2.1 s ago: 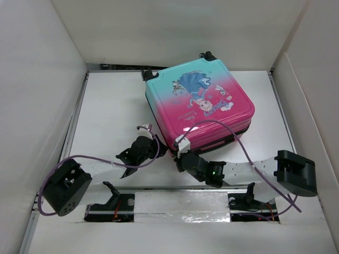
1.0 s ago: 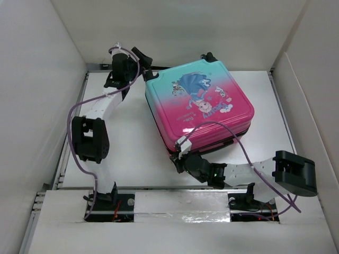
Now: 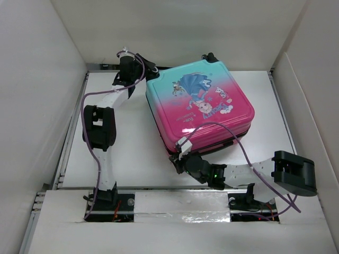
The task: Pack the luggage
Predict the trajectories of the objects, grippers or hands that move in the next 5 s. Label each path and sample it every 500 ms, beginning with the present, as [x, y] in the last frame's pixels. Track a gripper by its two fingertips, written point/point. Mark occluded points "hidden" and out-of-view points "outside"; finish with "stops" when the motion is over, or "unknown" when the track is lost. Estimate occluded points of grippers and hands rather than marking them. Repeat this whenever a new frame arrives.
pink and teal suitcase: [199, 106] [193, 105] [187, 104] [186, 103] [198, 102] [210, 104] [220, 107] [226, 114] [230, 115] stops
robot's left gripper: [150, 69]/[154, 65] [131, 82]/[134, 77] [118, 102]/[120, 97] [130, 110]/[134, 106] [144, 111]/[146, 109] [167, 120]/[168, 119] [163, 134]/[170, 133] [156, 92]/[167, 87] [163, 86]/[175, 87] [170, 82]/[179, 84] [173, 80]/[181, 83]
robot's right gripper: [169, 158]/[169, 158] [181, 160]/[181, 160] [194, 156]/[194, 156] [198, 152]/[198, 152] [196, 149]/[196, 149] [175, 143]/[175, 143] [167, 145]/[167, 145] [186, 162]/[186, 162] [193, 165]/[193, 165] stops

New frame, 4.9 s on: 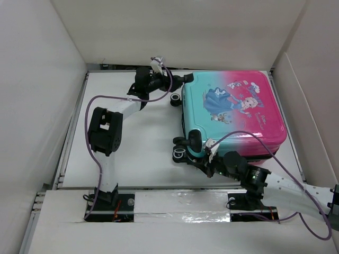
pink and teal suitcase: [231, 115] [231, 105] [235, 99] [237, 99] [237, 99] [237, 99] [237, 99] [233, 97] [221, 95] [213, 96] [211, 93]
robot's left gripper: [174, 80]/[181, 83] [149, 97]/[149, 97] [164, 114]/[171, 118] [168, 76]/[181, 82] [170, 71]/[182, 80] [175, 77]/[185, 88] [179, 76]/[185, 82] [176, 80]/[181, 85] [160, 96]/[166, 99] [157, 105]/[163, 107] [170, 112]/[175, 114]
robot's right gripper: [193, 164]/[193, 164] [199, 154]/[199, 154] [217, 145]/[217, 145] [224, 148]/[224, 148] [222, 148]/[222, 148] [221, 148]/[221, 148] [219, 147]/[219, 147] [218, 148]/[218, 148] [218, 144]/[218, 144] [211, 141]/[211, 141] [204, 134]/[204, 134]

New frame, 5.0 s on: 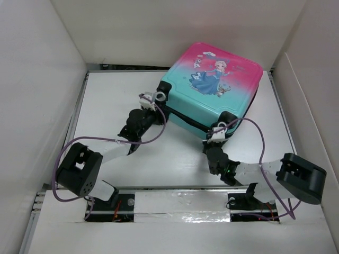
pink and teal suitcase: [211, 93] [205, 92] [206, 97] [207, 98] [207, 96] [207, 94] [207, 94] [207, 94] [207, 94] [207, 94] [218, 98]
robot's left gripper: [164, 109]/[170, 111] [191, 129]/[191, 129] [198, 119]/[202, 124] [224, 131]/[227, 136] [207, 116]/[216, 125] [151, 107]/[166, 107] [148, 112]/[163, 113] [153, 107]/[164, 109] [151, 105]/[165, 107] [158, 104]/[165, 106] [177, 114]/[184, 116]
robot's right gripper: [206, 134]/[206, 134] [189, 131]/[189, 131] [208, 143]/[208, 143] [209, 141]/[209, 141] [210, 135]/[210, 135] [210, 136]/[210, 136] [210, 136]/[210, 136] [210, 136]/[210, 136] [209, 136]/[209, 136] [209, 136]/[209, 136] [184, 139]/[184, 139]

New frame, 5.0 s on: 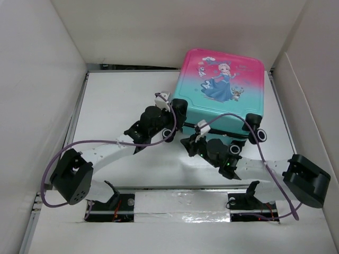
pink and teal suitcase: [219, 98] [221, 102] [221, 102] [221, 102] [221, 102] [221, 102] [221, 101] [222, 102] [222, 104] stops
robot's left gripper: [178, 115]/[185, 117] [179, 122]/[185, 123] [178, 122]/[185, 123] [178, 122]/[185, 123] [178, 121]/[185, 123] [178, 121]/[185, 123] [180, 120]/[186, 121] [175, 115]/[180, 115] [172, 120]/[184, 122] [162, 137]/[162, 137] [177, 143]/[179, 143]
robot's right gripper: [182, 139]/[182, 139] [189, 136]/[190, 135] [213, 149]/[219, 149] [218, 146]/[226, 147] [221, 141]/[226, 141] [220, 139]/[220, 139] [186, 134]/[186, 134] [169, 126]/[169, 126] [168, 139]/[179, 134] [187, 144]/[187, 144] [189, 138]/[195, 135]

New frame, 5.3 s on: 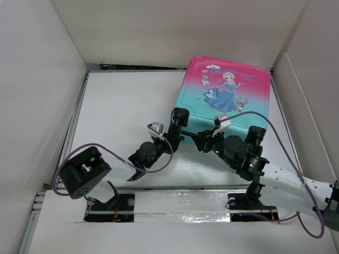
pink and teal suitcase: [223, 105] [223, 105] [224, 105] [224, 105] [224, 105] [224, 105] [224, 105] [221, 105] [217, 104] [212, 104] [211, 103]
robot's left gripper: [176, 136]/[179, 137] [175, 134]/[179, 134] [174, 134]/[176, 135] [178, 137]/[181, 138] [174, 131]/[178, 132] [177, 132]/[177, 132] [174, 132]/[174, 132] [168, 130]/[168, 130] [158, 125]/[158, 125] [153, 123]/[153, 123] [146, 124]/[146, 124]
robot's right gripper: [192, 134]/[198, 132] [193, 137]/[199, 134] [192, 141]/[195, 140] [193, 142]/[195, 141] [193, 145]/[195, 143] [193, 146]/[195, 145] [186, 146]/[199, 138] [176, 134]/[190, 128] [168, 128]/[183, 124] [153, 116]/[162, 116] [159, 123]/[169, 124]

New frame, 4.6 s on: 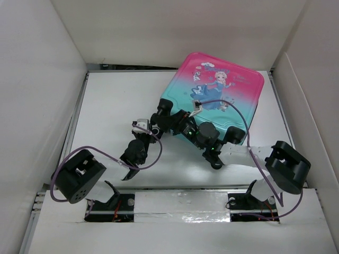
pink and teal suitcase: [211, 103] [211, 103] [212, 103] [212, 103] [211, 101] [206, 96] [207, 98] [210, 103] [213, 108] stops
robot's left gripper: [149, 123]/[149, 123] [143, 123]/[146, 123] [138, 105]/[154, 104] [148, 106]/[166, 109] [158, 109]/[167, 111] [160, 108]/[168, 109] [176, 111]/[185, 114] [192, 123]/[203, 129] [216, 155]/[224, 167] [178, 122]/[189, 127] [185, 148]/[188, 151]
robot's right gripper: [155, 116]/[163, 117] [172, 127]/[179, 128] [210, 112]/[215, 112] [258, 99]/[274, 109] [246, 93]/[260, 99] [232, 76]/[247, 80] [236, 68]/[252, 72] [242, 67]/[258, 70] [224, 69]/[239, 68] [229, 79]/[243, 78] [256, 121]/[256, 121]

